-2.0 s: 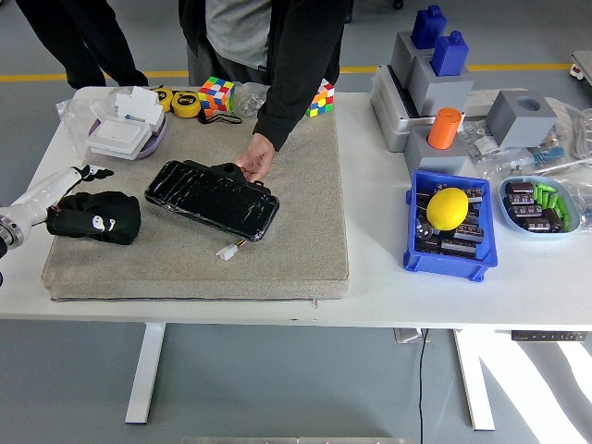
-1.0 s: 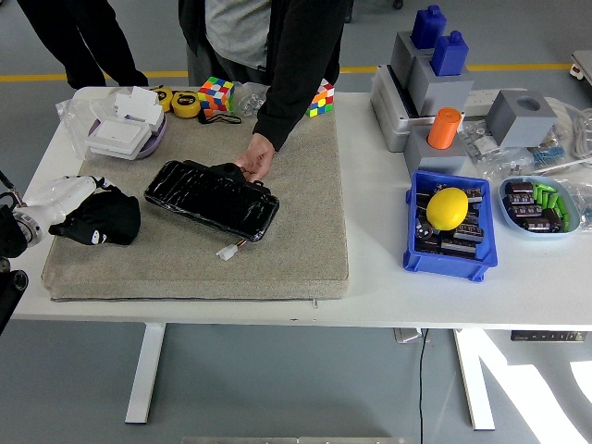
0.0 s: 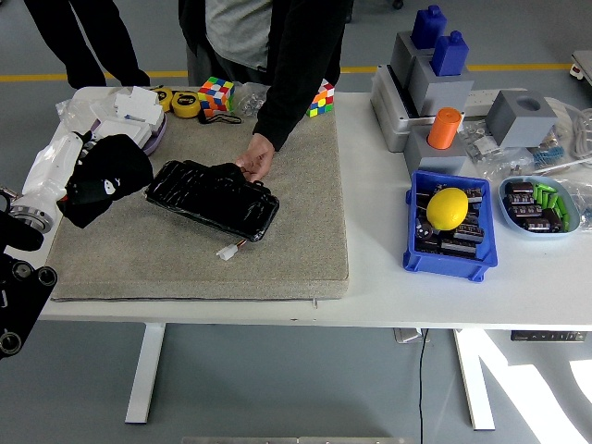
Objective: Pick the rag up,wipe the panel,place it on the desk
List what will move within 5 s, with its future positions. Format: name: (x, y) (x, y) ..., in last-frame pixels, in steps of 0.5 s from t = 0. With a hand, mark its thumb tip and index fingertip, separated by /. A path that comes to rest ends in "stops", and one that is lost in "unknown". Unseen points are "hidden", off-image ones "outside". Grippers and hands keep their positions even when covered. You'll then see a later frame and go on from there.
black rag: (105, 179) (130, 176) (149, 178) (181, 186) (224, 202) (244, 209) (230, 202) (193, 188) (158, 180) (147, 179) (173, 184)
left hand (white five-fingered robot hand): (121, 182)/(97, 142) (145, 177)/(123, 139) (165, 178)/(147, 140) (195, 190)/(184, 150) (239, 210)/(235, 168) (261, 218)/(259, 175) (245, 208)/(239, 166) (209, 191)/(198, 151) (174, 181)/(157, 142) (162, 179)/(143, 141) (189, 186)/(176, 147)

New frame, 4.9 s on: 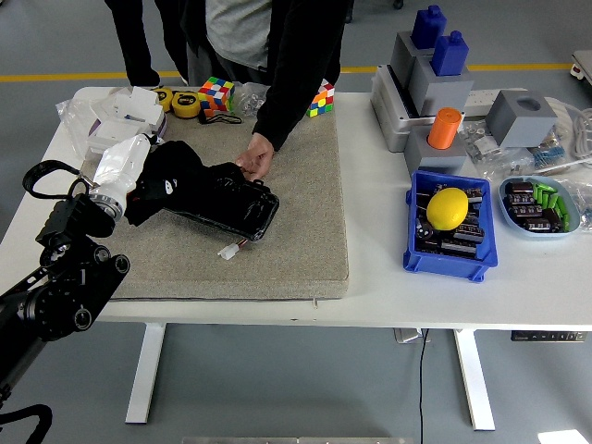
black rag: (163, 181) (215, 196) (252, 215) (228, 203) (179, 185) (142, 175) (156, 177) (208, 196) (253, 216) (234, 206) (191, 187)
left hand (white five-fingered robot hand): (179, 182)/(165, 143) (230, 202)/(222, 160) (268, 224)/(265, 182) (244, 208)/(237, 167) (194, 188)/(180, 149) (156, 175)/(137, 138) (170, 179)/(154, 140) (224, 200)/(214, 159) (270, 226)/(268, 183) (249, 212)/(243, 171) (205, 190)/(193, 150)

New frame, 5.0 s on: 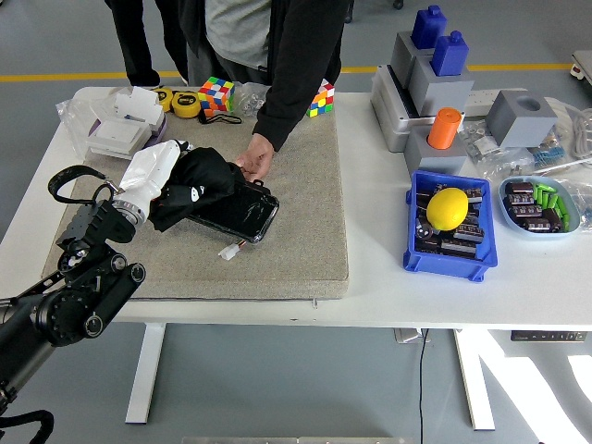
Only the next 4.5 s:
black rag: (191, 187) (150, 179) (102, 179) (106, 207) stops
left hand (white five-fingered robot hand): (205, 190)/(193, 150) (164, 179)/(144, 142) (116, 177)/(88, 142) (122, 208)/(94, 173) (125, 212)/(87, 165) (127, 168)/(77, 124) (107, 143)/(69, 115) (99, 135)/(68, 114) (97, 128)/(66, 108) (93, 122)/(63, 101)

